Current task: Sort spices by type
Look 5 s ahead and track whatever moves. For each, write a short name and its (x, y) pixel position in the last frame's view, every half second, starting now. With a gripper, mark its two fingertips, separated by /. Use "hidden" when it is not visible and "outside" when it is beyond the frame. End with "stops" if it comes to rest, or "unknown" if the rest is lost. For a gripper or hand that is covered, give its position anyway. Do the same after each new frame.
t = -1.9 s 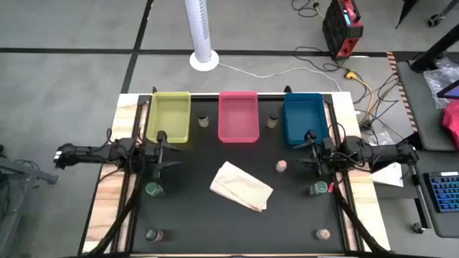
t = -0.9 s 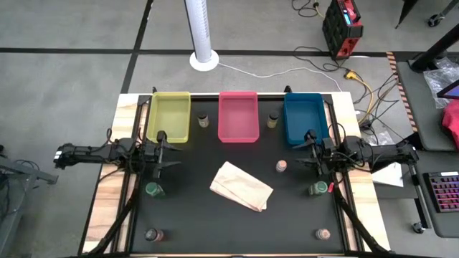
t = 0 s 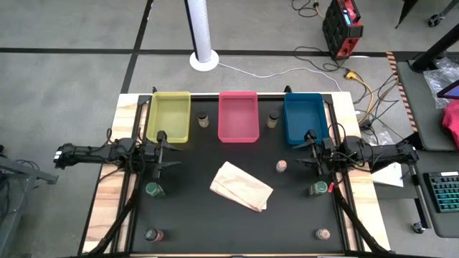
left gripper: (184, 150)/(182, 163) (183, 150)/(181, 163) (170, 138)/(166, 150) (169, 138)/(165, 150) (172, 130)/(171, 142) (171, 125)/(174, 136) (175, 121)/(178, 133) (184, 120)/(189, 132) (186, 118)/(189, 130) (184, 117)/(189, 129) (183, 115)/(189, 127)
right gripper: (293, 148)/(296, 160) (293, 148)/(296, 160) (293, 147)/(297, 159) (295, 145)/(298, 158) (295, 145)/(298, 158) (295, 132)/(296, 145) (285, 129)/(284, 140) (279, 128)/(276, 140) (274, 115)/(269, 127) stops

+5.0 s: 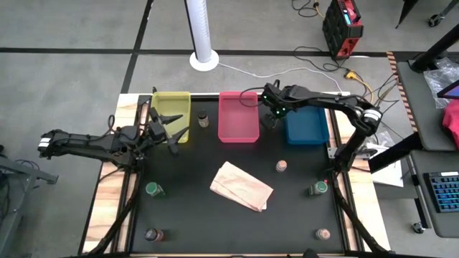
right gripper: (274, 117)/(269, 129) (274, 117)/(270, 127) (272, 112)/(269, 120) (266, 99)/(262, 107) (254, 96)/(250, 103) (251, 96)/(247, 104) (249, 97)/(244, 105) (249, 99)/(243, 105) stops

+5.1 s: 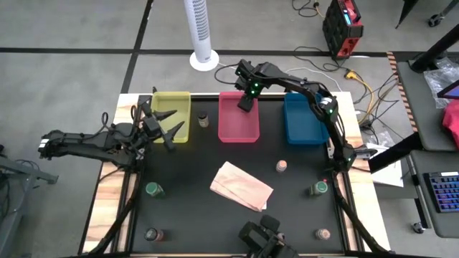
left gripper: (178, 110)/(184, 121) (178, 110)/(184, 121) (185, 118)/(189, 130) (192, 125)/(193, 138) (185, 144)/(182, 157) (173, 165)/(167, 177) (164, 182)/(154, 194) (163, 183)/(153, 195) (163, 182)/(153, 195) (163, 185)/(153, 197) (162, 186)/(152, 199)
right gripper: (250, 98)/(242, 109) (251, 97)/(242, 108) (257, 111)/(252, 123) (262, 125)/(261, 138) (266, 134)/(267, 147) (270, 141)/(271, 154) (271, 146)/(273, 159) (262, 144)/(263, 157) (258, 150)/(259, 165) stops

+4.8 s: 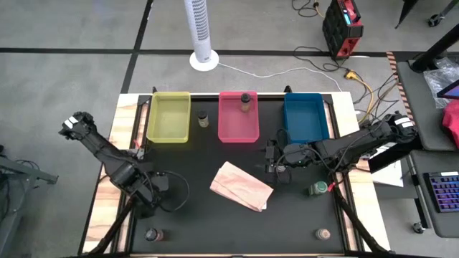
green-capped spice jar: hidden hidden hidden (155, 190) (155, 190) hidden hidden hidden hidden (166, 110) (169, 107)
left gripper: (162, 186)/(152, 199) (162, 186)/(152, 199) (162, 186)/(152, 198) (162, 186)/(152, 198) (160, 187)/(153, 196) (160, 187)/(153, 196) (162, 181)/(156, 190) (169, 147)/(166, 156) (171, 110)/(176, 118) (164, 108)/(169, 115) (166, 105)/(172, 112)

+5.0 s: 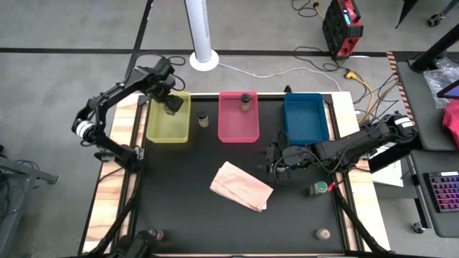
green-capped spice jar: (169, 107) (175, 105) (176, 104) stops
left gripper: (166, 105)/(172, 112) (172, 103)/(178, 110) (173, 102)/(180, 109) (174, 100)/(180, 107) (174, 99)/(180, 106) (175, 99)/(181, 106) (175, 99)/(182, 107) (174, 98)/(184, 108) stops

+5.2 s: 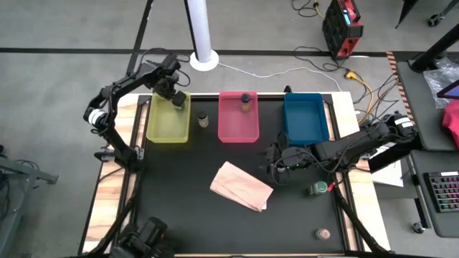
left gripper: (172, 97)/(184, 108) (175, 102)/(185, 113) (178, 109)/(185, 121) (185, 131)/(185, 144) (194, 148)/(190, 152) (192, 148)/(191, 150) (190, 145)/(189, 147) stops
right gripper: (259, 150)/(258, 166) (259, 150)/(258, 166) (259, 150)/(259, 166) (260, 151)/(259, 165) (267, 157)/(268, 170) (274, 159)/(277, 171) (274, 159)/(279, 171) (275, 159)/(280, 171) stops

